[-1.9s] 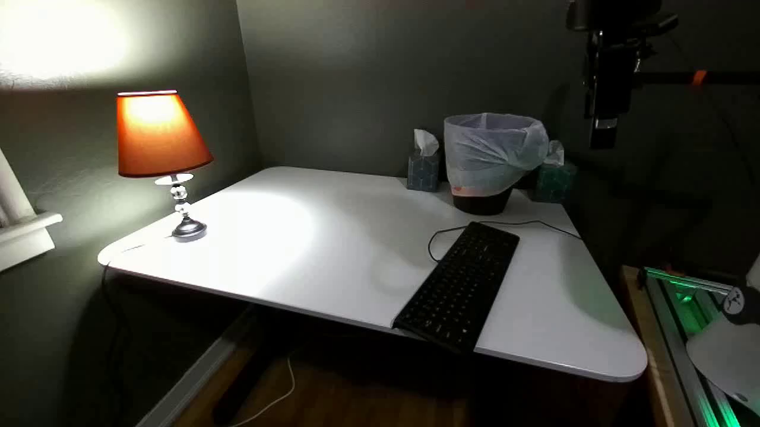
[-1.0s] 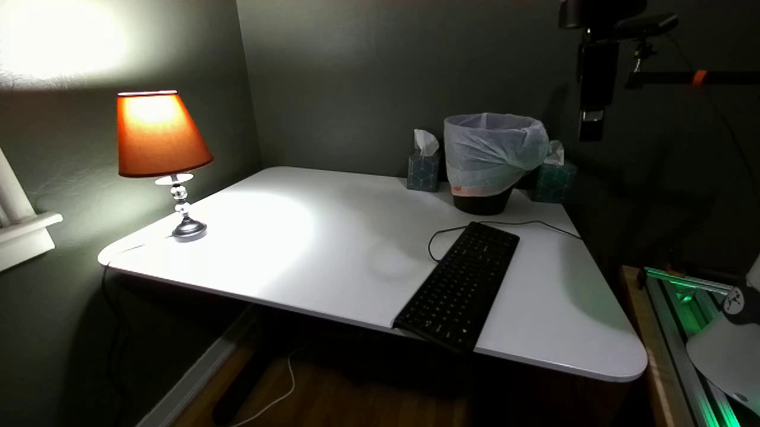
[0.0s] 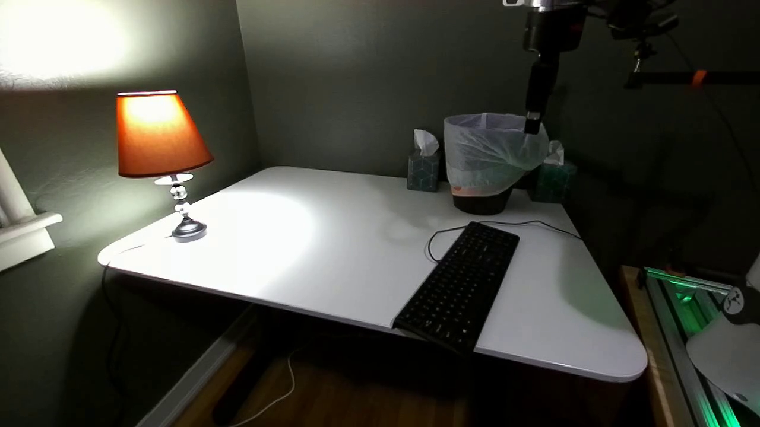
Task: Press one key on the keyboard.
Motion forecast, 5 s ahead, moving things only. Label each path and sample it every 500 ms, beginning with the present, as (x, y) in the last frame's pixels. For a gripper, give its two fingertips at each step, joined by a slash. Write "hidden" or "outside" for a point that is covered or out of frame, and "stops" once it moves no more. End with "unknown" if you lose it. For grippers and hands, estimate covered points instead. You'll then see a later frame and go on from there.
gripper: (537, 116)/(531, 133) (530, 141)/(517, 156) (530, 154)/(515, 167) (530, 156)/(514, 168) (525, 170)/(507, 180) (517, 184)/(499, 195) (509, 198)/(490, 208) (499, 214)/(488, 219) (485, 224)/(485, 224) (478, 229)/(478, 229) (473, 230)/(473, 230)

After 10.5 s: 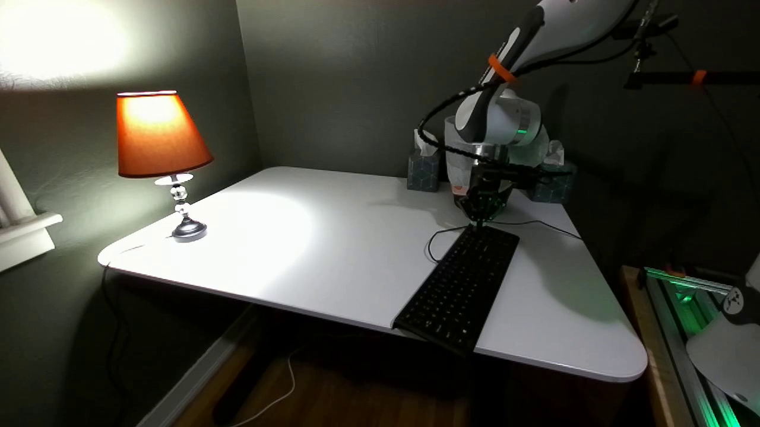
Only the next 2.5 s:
gripper: (477, 235)/(477, 235) (476, 234)/(476, 234) (478, 229)/(471, 229) (489, 220)/(464, 222) (499, 206)/(468, 212) (504, 195)/(472, 203)

